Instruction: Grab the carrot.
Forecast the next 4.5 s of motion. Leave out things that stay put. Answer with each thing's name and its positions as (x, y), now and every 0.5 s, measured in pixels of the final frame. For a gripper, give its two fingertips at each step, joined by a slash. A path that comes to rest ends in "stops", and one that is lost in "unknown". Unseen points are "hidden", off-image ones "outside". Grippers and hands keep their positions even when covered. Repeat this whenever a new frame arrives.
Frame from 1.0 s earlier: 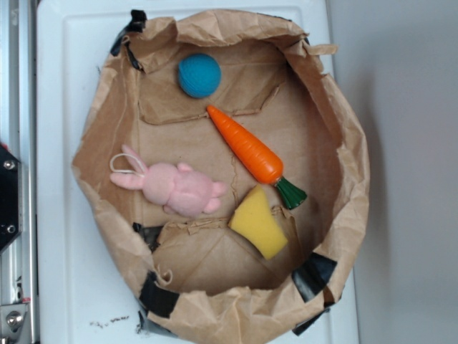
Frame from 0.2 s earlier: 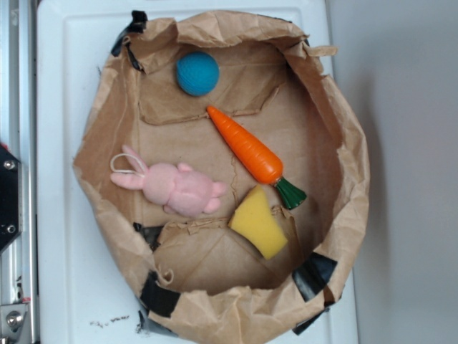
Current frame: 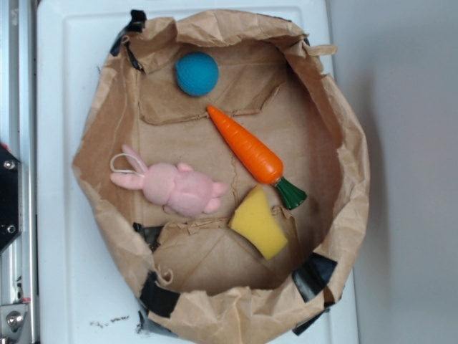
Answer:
orange toy carrot: (255, 156) (255, 156) (255, 156) (255, 156) (255, 156) (255, 156) (255, 156) (261, 151) (257, 151) (238, 158)
yellow sponge: (258, 224) (258, 224) (258, 224) (258, 224) (258, 224) (258, 224) (258, 224) (261, 225) (260, 229) (256, 235)
black robot gripper: outside outside (57, 254)/(75, 118) (196, 225)/(218, 100) (232, 217)/(255, 97) (253, 213)/(275, 103) (252, 191)/(281, 97) (249, 180)/(274, 117) (242, 177)/(265, 132) (229, 183)/(250, 138)

